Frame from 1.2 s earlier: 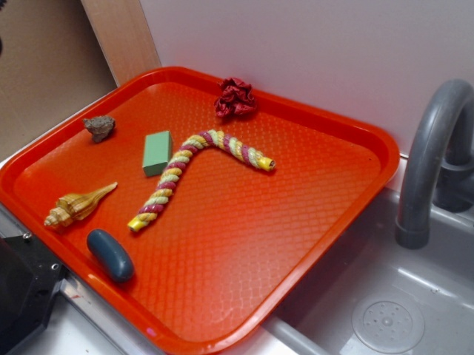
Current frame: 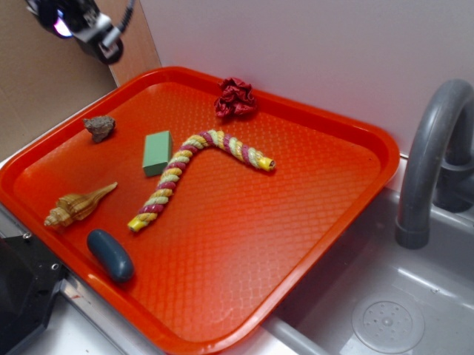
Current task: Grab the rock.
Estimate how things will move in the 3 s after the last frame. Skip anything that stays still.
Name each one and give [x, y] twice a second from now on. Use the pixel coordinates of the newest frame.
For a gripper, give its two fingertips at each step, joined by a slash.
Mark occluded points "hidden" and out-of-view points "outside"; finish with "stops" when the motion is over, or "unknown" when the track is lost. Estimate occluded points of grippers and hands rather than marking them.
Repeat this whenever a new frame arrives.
gray-brown rock: [99, 128] [99, 128] [99, 128] [97, 128] [95, 129] [104, 112] [110, 80]
robot's right gripper: [70, 26]/[105, 44] [89, 58]/[119, 84] [96, 98]/[121, 126] [93, 118]/[110, 137] [99, 127]/[113, 141] [111, 99]/[130, 116] [121, 57]/[142, 74]

